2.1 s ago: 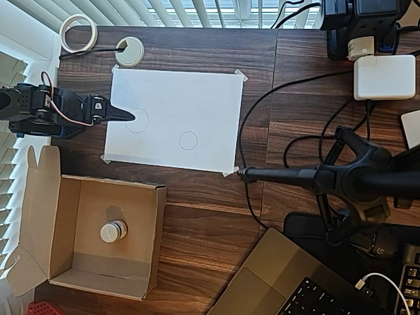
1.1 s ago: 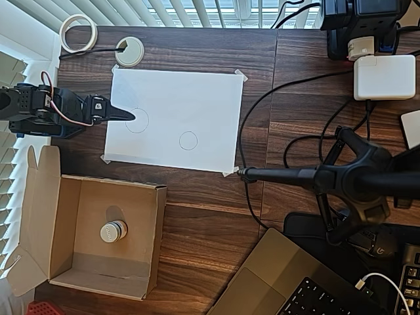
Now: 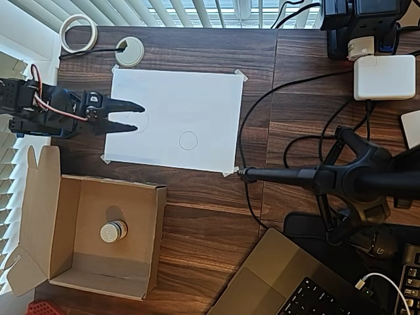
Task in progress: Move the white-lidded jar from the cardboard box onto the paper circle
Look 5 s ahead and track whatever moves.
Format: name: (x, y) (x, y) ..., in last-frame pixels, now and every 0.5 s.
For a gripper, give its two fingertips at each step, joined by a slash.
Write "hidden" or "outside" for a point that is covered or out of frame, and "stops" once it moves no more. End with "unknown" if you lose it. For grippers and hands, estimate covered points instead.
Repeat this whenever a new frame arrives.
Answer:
white-lidded jar: (114, 231) (114, 231) (114, 231) (114, 231) (114, 231) (114, 231) (114, 232) (115, 238) (125, 226) (151, 180) (174, 149)
gripper: (139, 132)/(145, 117) (121, 213)/(138, 196) (115, 256)/(138, 242) (108, 252)/(129, 237) (110, 247)/(130, 233) (113, 245)/(131, 232) (115, 244)/(128, 234) (120, 246)/(133, 235) (117, 253)/(132, 239) (158, 189)/(167, 171) (188, 160)/(192, 142)

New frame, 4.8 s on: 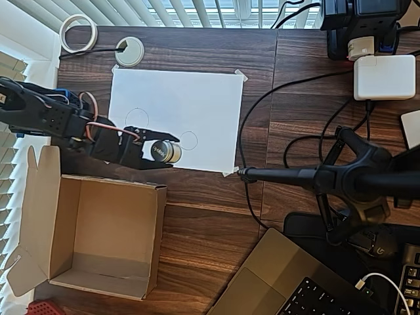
white-lidded jar: (166, 152) (185, 145) (180, 139) (180, 139) (182, 140) stops
gripper: (177, 163)/(182, 145) (195, 156)/(198, 139) (190, 150)/(193, 133) (190, 150)/(192, 133) (193, 150)/(195, 134) (194, 150)/(196, 134) (194, 151)/(197, 132) (199, 152)/(205, 128) (171, 122)/(174, 101) (148, 109)/(148, 103) (136, 111)/(136, 111)

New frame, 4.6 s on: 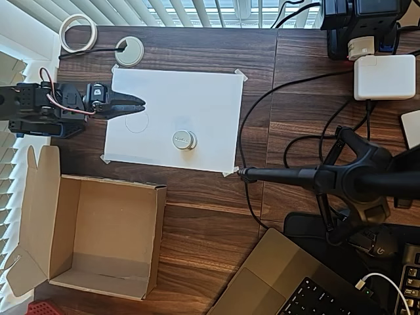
gripper: (145, 109)/(145, 106) (135, 111)/(135, 111) (131, 114)/(131, 114) stops

